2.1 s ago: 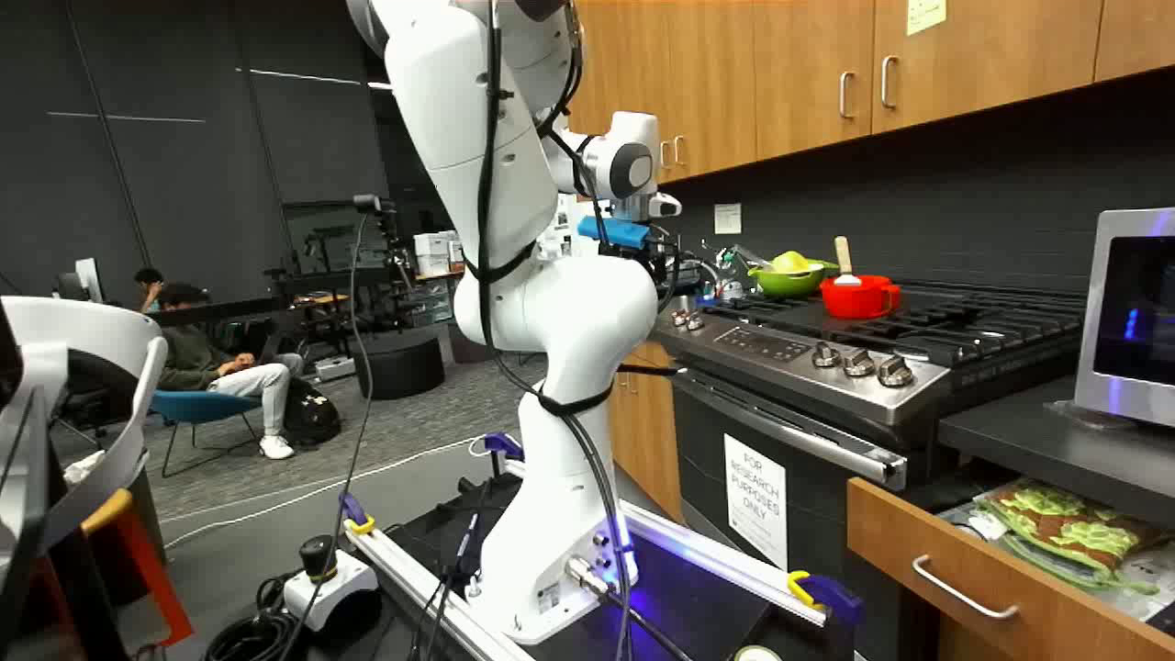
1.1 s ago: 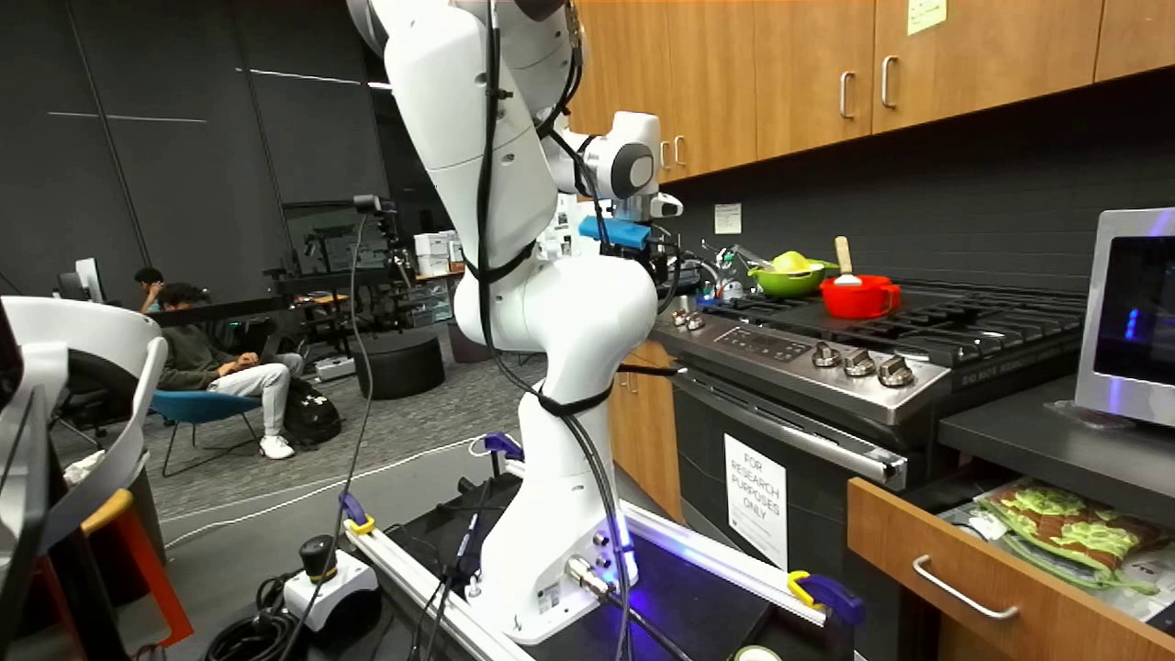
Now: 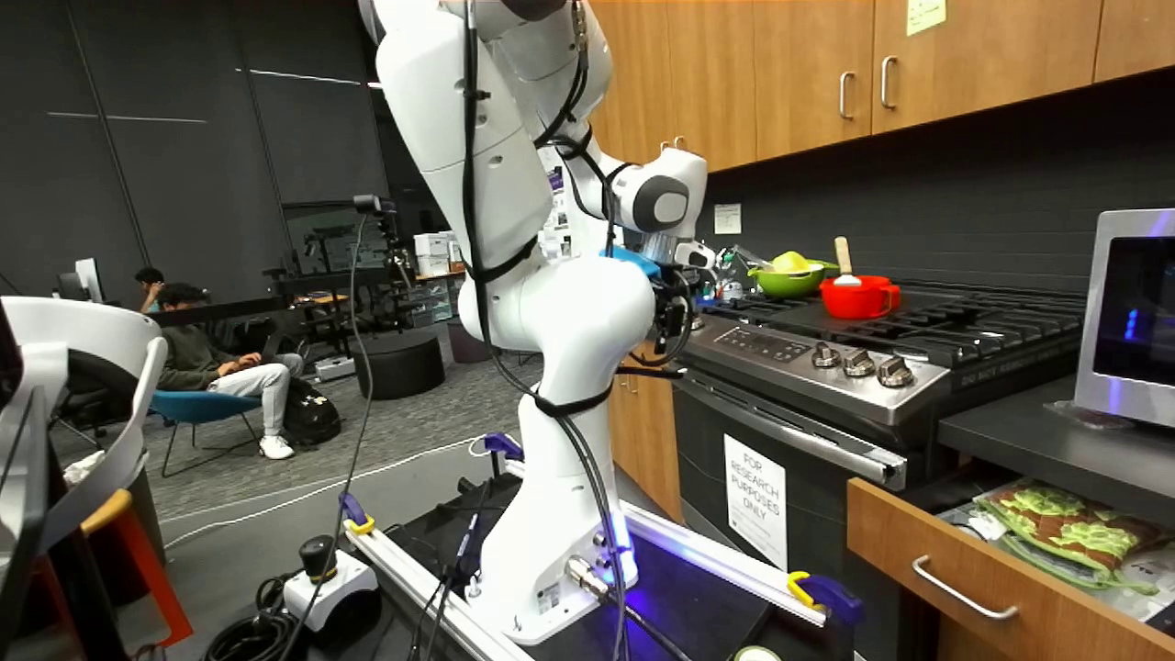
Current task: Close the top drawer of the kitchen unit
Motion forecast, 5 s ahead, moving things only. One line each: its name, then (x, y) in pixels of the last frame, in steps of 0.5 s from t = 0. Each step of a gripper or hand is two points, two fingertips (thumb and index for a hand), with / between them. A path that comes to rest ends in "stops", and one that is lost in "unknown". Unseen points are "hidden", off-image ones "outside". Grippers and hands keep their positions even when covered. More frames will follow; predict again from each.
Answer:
human hand on the left: outside outside outside outside outside outside outside outside outside (170, 240)/(210, 250) (150, 266)/(205, 276)
human hand on the right: outside outside outside outside outside outside (226, 468)/(242, 479) (219, 468)/(236, 479) (207, 467)/(224, 478) (199, 468)/(217, 479) (198, 471)/(212, 482)
gripper: (658, 352)/(632, 333) (668, 364)/(643, 347) (698, 369)/(673, 357) (696, 365)/(669, 351) (667, 326)/(650, 314) (692, 295)/(686, 285) (684, 282)/(690, 274) (648, 281)/(668, 279) (637, 293)/(663, 296) (637, 296)/(664, 300) (640, 302)/(667, 308)

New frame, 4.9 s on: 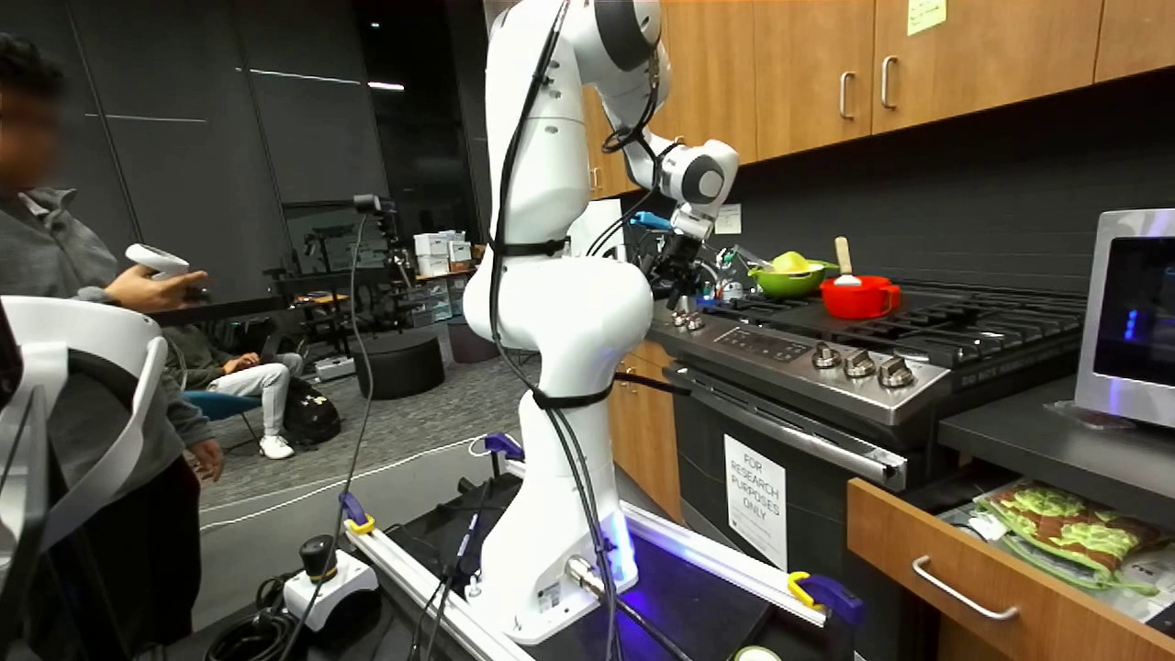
human hand on the left: (151, 266)/(206, 275) (144, 266)/(199, 279) (141, 266)/(195, 279) (136, 265)/(189, 277) (129, 270)/(180, 281) (106, 294)/(147, 308) outside outside outside outside outside
gripper: (640, 302)/(667, 308) (640, 302)/(667, 307) (640, 303)/(667, 308) (646, 331)/(672, 341) (649, 352)/(675, 365) (652, 356)/(679, 369) (666, 371)/(697, 389) (679, 394)/(715, 418) (690, 419)/(730, 451) (712, 438)/(756, 476) (731, 468)/(778, 501)

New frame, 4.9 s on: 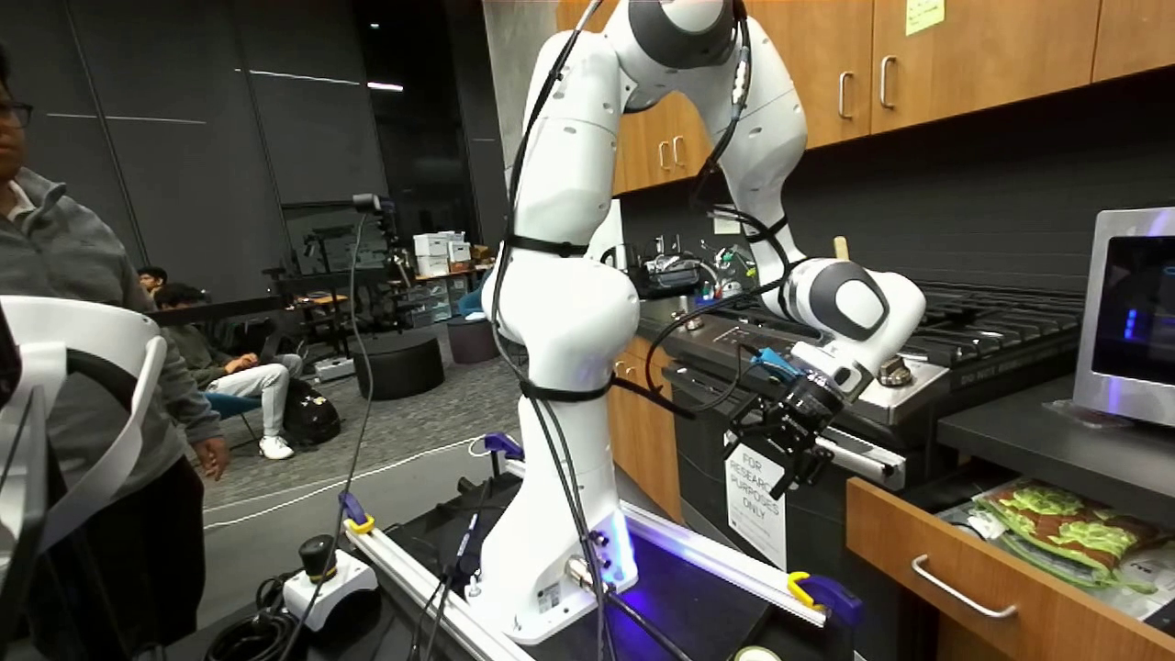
gripper: (725, 459)/(771, 495) (752, 485)/(799, 507) (760, 494)/(805, 507) (774, 517)/(824, 533) (797, 531)/(854, 544) (807, 505)/(857, 498) (765, 473)/(807, 465) (719, 472)/(765, 485) (726, 481)/(777, 502) (733, 512)/(786, 542) (749, 522)/(802, 551)

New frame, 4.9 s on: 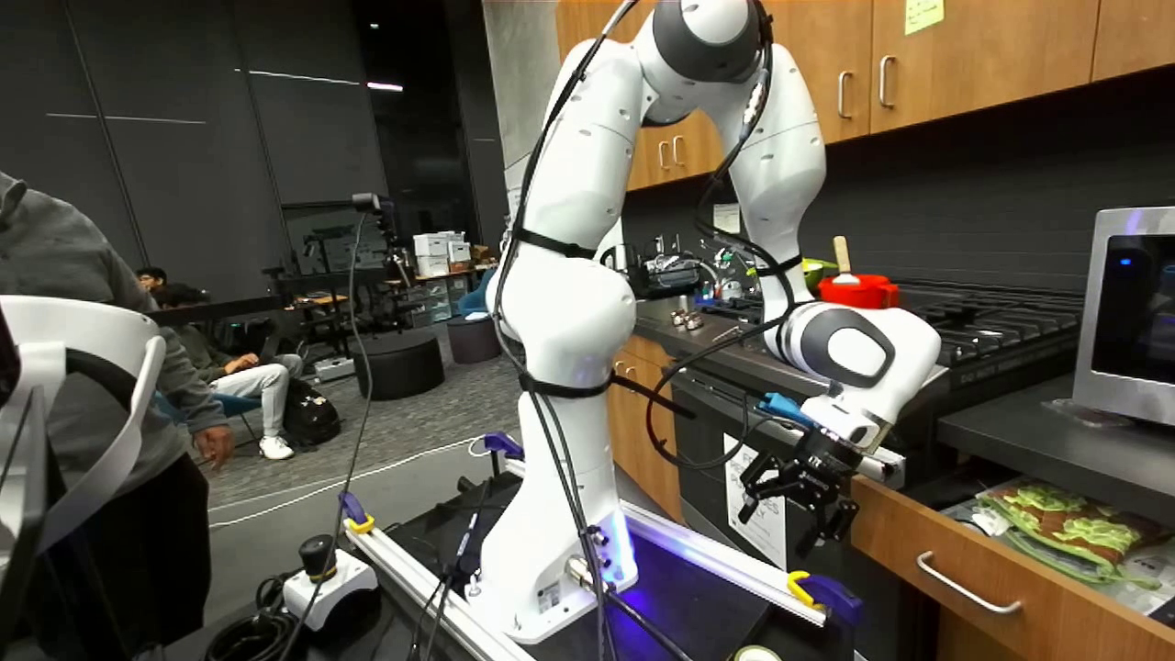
wooden drawer with metal handle: (1019, 575) (1019, 575) (1019, 575) (1019, 575) (1019, 575) (1022, 573) (1029, 569) (1035, 565) (1043, 553) (1052, 532) (1056, 525)
human hand on the right: (206, 455)/(220, 466) (208, 448)/(222, 460) (208, 444)/(224, 455) (203, 447)/(218, 458) (198, 447)/(214, 458) (198, 440)/(214, 451) (198, 431)/(216, 443) (197, 432)/(214, 444) (199, 435)/(215, 446) (202, 434)/(219, 445) (205, 440)/(222, 453)
gripper: (745, 522)/(798, 553) (775, 520)/(827, 532) (773, 513)/(822, 513) (773, 528)/(826, 532) (791, 552)/(850, 561) (806, 547)/(864, 552) (816, 531)/(869, 527) (829, 553)/(883, 554) (869, 560)/(923, 562) (900, 521)/(953, 516) (898, 506)/(949, 499)

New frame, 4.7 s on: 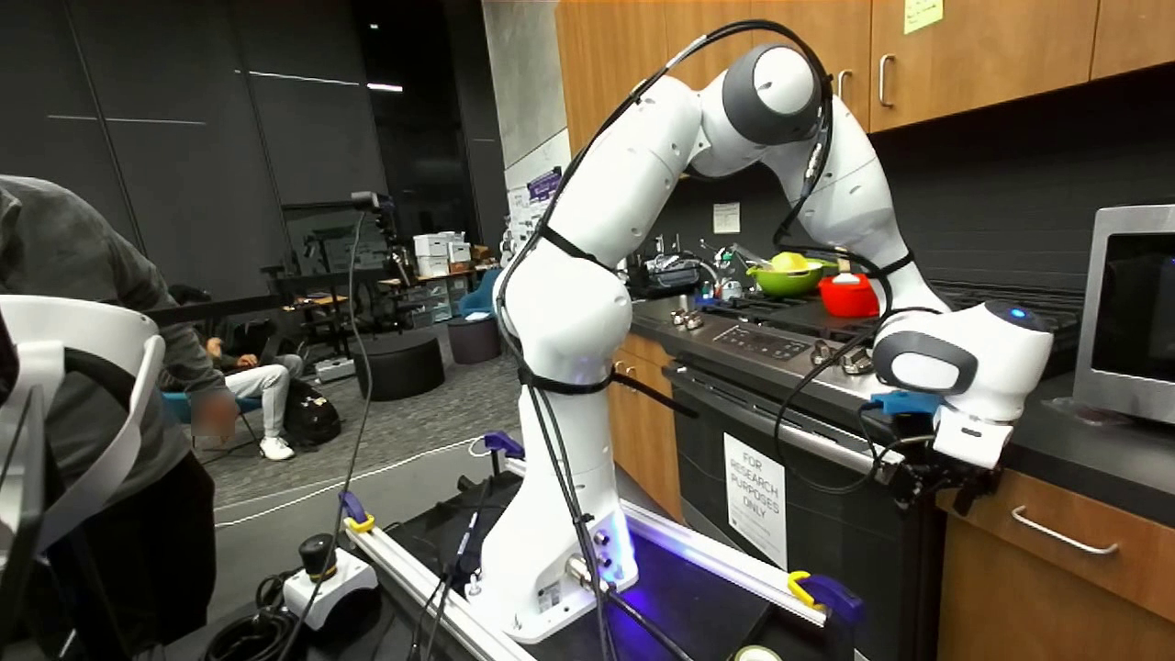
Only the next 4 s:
human hand on the right: (204, 433)/(220, 444) (206, 443)/(222, 457) (208, 453)/(224, 469) (210, 461)/(226, 480) (212, 464)/(226, 484) (207, 467)/(221, 487) (202, 468)/(215, 487) (190, 474)/(203, 494) outside
gripper: (904, 517)/(956, 511) (886, 494)/(938, 488) (868, 477)/(919, 469) (878, 483)/(931, 475) (884, 486)/(941, 475) (871, 446)/(926, 428) (839, 387)/(887, 360) (809, 353)/(855, 328) (770, 366)/(807, 342)

